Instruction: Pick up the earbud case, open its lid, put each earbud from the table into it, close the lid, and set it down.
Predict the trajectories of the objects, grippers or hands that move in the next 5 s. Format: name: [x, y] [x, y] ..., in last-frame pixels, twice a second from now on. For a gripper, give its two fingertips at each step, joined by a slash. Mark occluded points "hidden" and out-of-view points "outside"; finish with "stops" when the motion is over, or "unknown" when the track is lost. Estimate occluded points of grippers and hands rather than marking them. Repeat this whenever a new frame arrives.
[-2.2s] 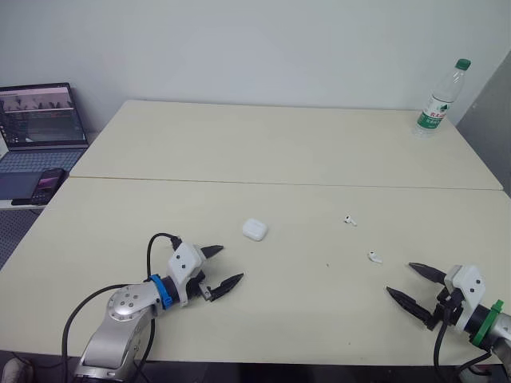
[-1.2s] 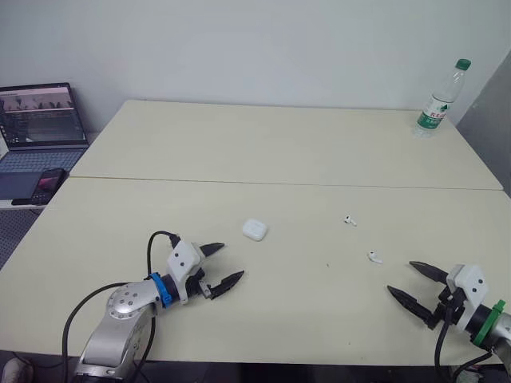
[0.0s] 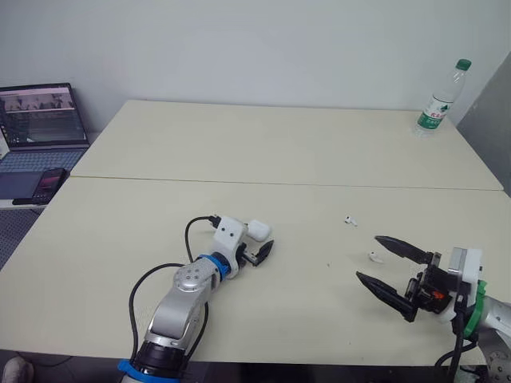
white earbud case: [258, 231] [273, 223] [290, 215] [308, 212] [308, 213] [318, 214] [317, 235] [311, 248] [309, 248] stops
left gripper: [247, 226]/[274, 240] [263, 216]/[287, 232] [281, 207]/[301, 226] [303, 201]/[316, 227] [303, 201]/[318, 227] [292, 212]/[305, 240] [297, 226]/[303, 256] [304, 233]/[308, 260] [303, 237]/[308, 257] [302, 240]/[307, 255] [301, 238]/[307, 253]
right gripper: [356, 272]/[374, 237] [341, 249]/[362, 226] [324, 226]/[344, 217] [299, 213]/[311, 212] [302, 214]/[313, 213] [316, 218]/[326, 213] [317, 240]/[324, 227] [312, 254]/[318, 237] [310, 254]/[316, 238] [309, 254]/[313, 233] [308, 249]/[313, 221]

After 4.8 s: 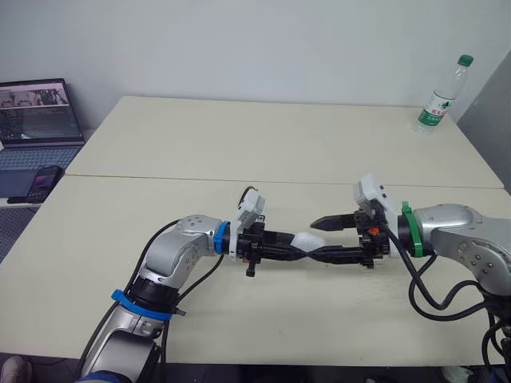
white earbud case: [308, 247] [305, 243] [303, 239] [300, 235] [294, 230] [289, 230] [289, 232] [289, 232] [289, 232] [289, 224] [290, 188]
left gripper: [302, 239]/[307, 255] [300, 237]/[306, 251] [298, 234]/[303, 247] [295, 232]/[300, 245] [288, 230]/[295, 241] [283, 230]/[291, 241] [284, 232]/[292, 243] [284, 232]/[292, 243] [284, 232]/[292, 243] [284, 225]/[292, 235] [286, 191]/[296, 197]
right gripper: [307, 254]/[310, 226] [310, 241]/[317, 214] [309, 239]/[316, 213] [320, 216]/[332, 193] [351, 239]/[365, 215] [378, 265]/[388, 241] [373, 262]/[383, 246] [369, 260]/[378, 249] [369, 259]/[376, 251] [360, 239]/[365, 235] [322, 158]/[326, 156]

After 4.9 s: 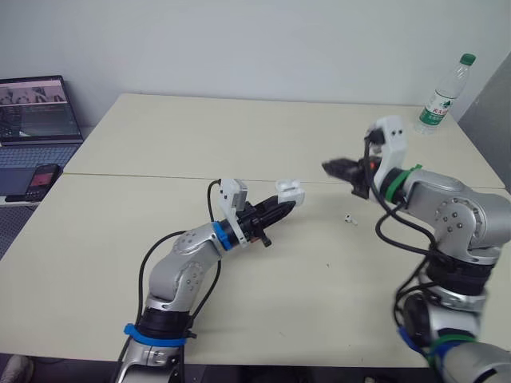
white earbud case: [290, 193] [289, 170] [288, 171] [287, 171] [286, 171] [286, 172] [282, 173] [273, 187] [275, 190] [273, 193] [272, 194]
white earbud: hidden [323, 139] [297, 150] [285, 162] [282, 167] [281, 170] [277, 173] [268, 186] [270, 189] [268, 192] [267, 193]
left gripper: [286, 195]/[295, 202] [285, 174]/[296, 178] [284, 174]/[295, 179] [283, 174]/[294, 179] [282, 175]/[293, 180] [282, 176]/[293, 180] [278, 177]/[289, 182] [268, 188]/[279, 195] [270, 191]/[280, 199] [268, 195]/[279, 202] [267, 196]/[278, 203]
right gripper: [322, 165]/[327, 163] [321, 129]/[326, 127] [293, 145]/[300, 142] [281, 159]/[290, 156] [278, 164]/[287, 161] [273, 165]/[296, 161] [309, 154]/[339, 143] [350, 227]/[370, 207] [347, 220]/[368, 199] [346, 221]/[362, 204] [342, 221]/[355, 207]

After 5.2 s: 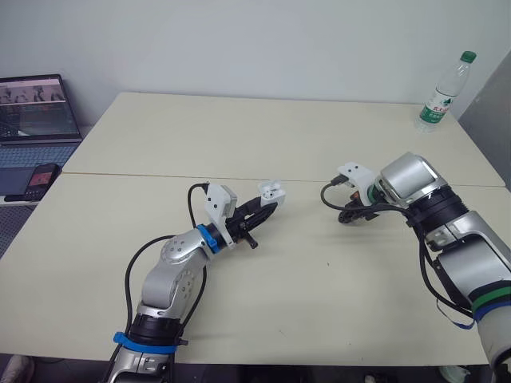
white earbud: hidden [350, 220] [374, 268] [381, 278] [382, 278] [382, 278] hidden hidden hidden hidden hidden
right gripper: [339, 221]/[353, 207] [343, 221]/[351, 215] [374, 272]/[371, 263] [385, 290]/[377, 269] [391, 296]/[382, 260] [378, 292]/[377, 264] [377, 287]/[376, 271] [377, 282]/[375, 276] [383, 284]/[380, 277] [389, 286]/[381, 276] [395, 289]/[380, 274]

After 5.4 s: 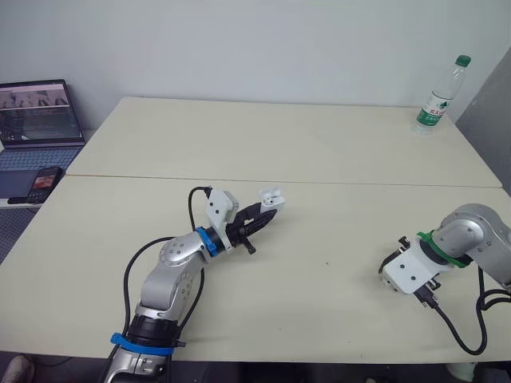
white earbud case: [271, 200] [271, 201] [271, 201] [271, 201] [271, 202] [271, 202] [272, 200] [277, 179] stops
white earbud: [267, 200] [267, 200] [267, 200] [267, 201] [267, 201] [267, 201] [268, 199] [272, 179] stops
white earbud: [388, 284] [388, 284] [388, 284] [388, 284] [390, 284] [389, 283] [338, 232] [302, 148] [289, 162] [291, 164] [290, 169]
left gripper: [267, 202]/[277, 210] [267, 203]/[277, 210] [267, 203]/[277, 211] [267, 203]/[276, 211] [267, 203]/[277, 211] [267, 203]/[277, 211] [267, 202]/[277, 210] [273, 183]/[284, 188] [277, 178]/[290, 184] stops
right gripper: [400, 290]/[379, 272] [401, 290]/[379, 271] [391, 286]/[382, 278] [390, 286]/[386, 279] [392, 288]/[389, 279] [391, 287]/[388, 279] [336, 237]/[338, 228] [294, 151]/[304, 145] [281, 164]/[292, 157] [285, 167]/[295, 159] [284, 172]/[294, 163]

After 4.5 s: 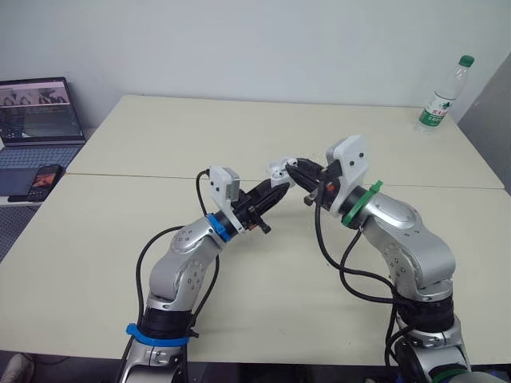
white earbud case: [282, 174] [280, 177] [280, 181] [282, 184] [282, 188] [282, 190] [281, 190] [280, 184] [286, 191] [293, 200] [296, 209]
white earbud: [277, 174] [276, 177] [276, 181] [277, 184] [277, 188] [278, 190] [276, 189] [275, 183] [280, 190] [285, 196] hidden
white earbud: [291, 164] [290, 169] [288, 173] [288, 176] [289, 182] [288, 183] [286, 184] [285, 181] [292, 189] [299, 195] hidden
left gripper: [278, 178]/[290, 183] [276, 181]/[288, 186] [276, 184]/[288, 190] [277, 187]/[289, 193] [277, 191]/[289, 197] [278, 192]/[290, 199] [276, 192]/[287, 199] [275, 187]/[286, 193] [280, 193]/[291, 202] [287, 202]/[297, 212] [291, 209]/[301, 218]
right gripper: [285, 167]/[295, 159] [284, 172]/[294, 163] [283, 176]/[292, 167] [284, 179]/[293, 170] [284, 185]/[294, 177] [284, 187]/[294, 178] [282, 188]/[296, 177] [274, 189]/[300, 169] [305, 173]/[319, 163] [315, 184]/[321, 182] [316, 184]/[322, 181]

